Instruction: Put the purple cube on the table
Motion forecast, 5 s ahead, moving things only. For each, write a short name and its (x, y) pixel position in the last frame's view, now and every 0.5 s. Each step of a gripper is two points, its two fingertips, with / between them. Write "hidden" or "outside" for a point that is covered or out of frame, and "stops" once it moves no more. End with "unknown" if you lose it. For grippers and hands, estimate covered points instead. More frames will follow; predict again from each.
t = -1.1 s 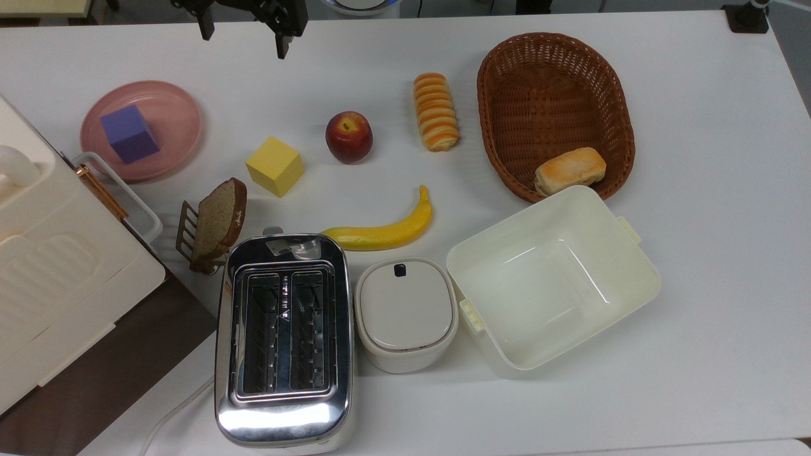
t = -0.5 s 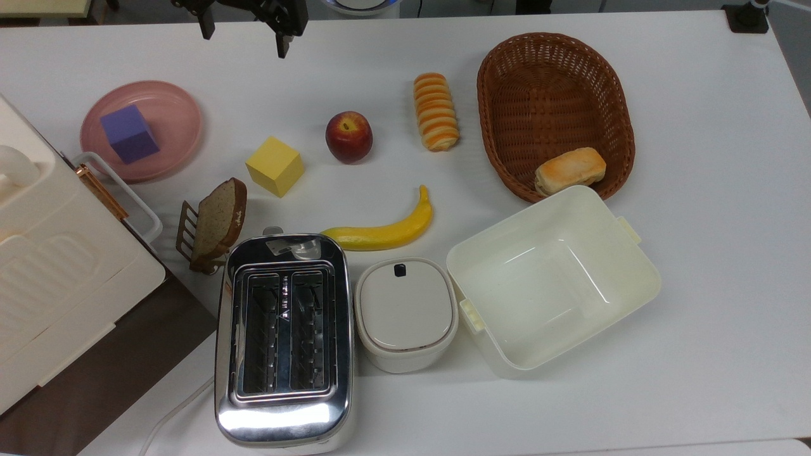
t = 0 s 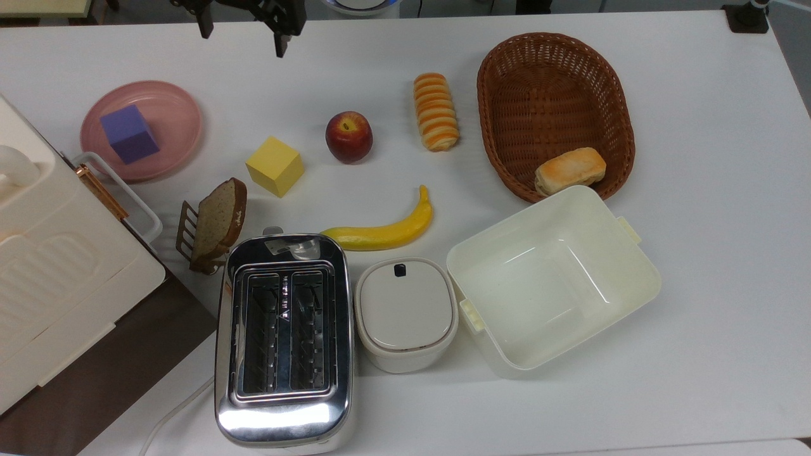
purple cube: (129, 134) (129, 134) (129, 134) (129, 134) (129, 134) (129, 134) (129, 134) (128, 134) (132, 135) (173, 136) (251, 139)
gripper: (210, 34)/(278, 51) (160, 21)/(216, 49) (132, 62)/(176, 94) (120, 84)/(149, 120) (110, 89)/(132, 127) (104, 98)/(126, 137) (108, 106)/(132, 145) (110, 111)/(133, 146) (112, 120)/(128, 144) (163, 113)/(188, 134) (230, 126)/(261, 144)

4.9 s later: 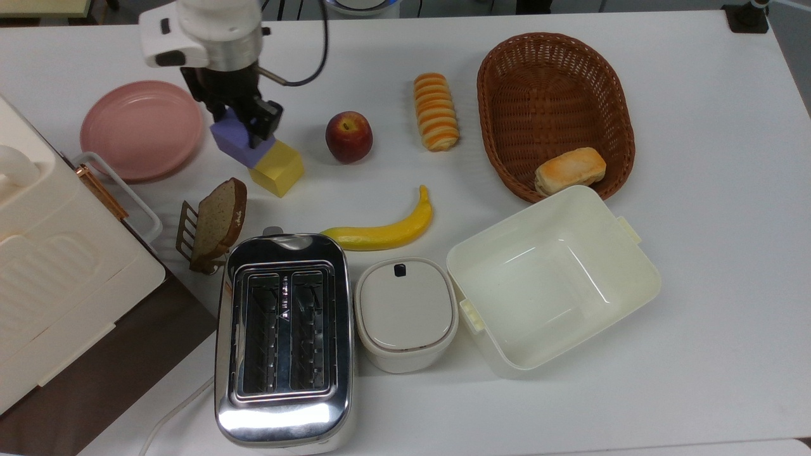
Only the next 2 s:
purple cube: (243, 138) (320, 144) (335, 160) (345, 215) (345, 215)
gripper: (224, 124)/(255, 142) (300, 136)/(335, 149) (304, 133)/(353, 149) (298, 129)/(357, 148) (240, 43)/(307, 68)

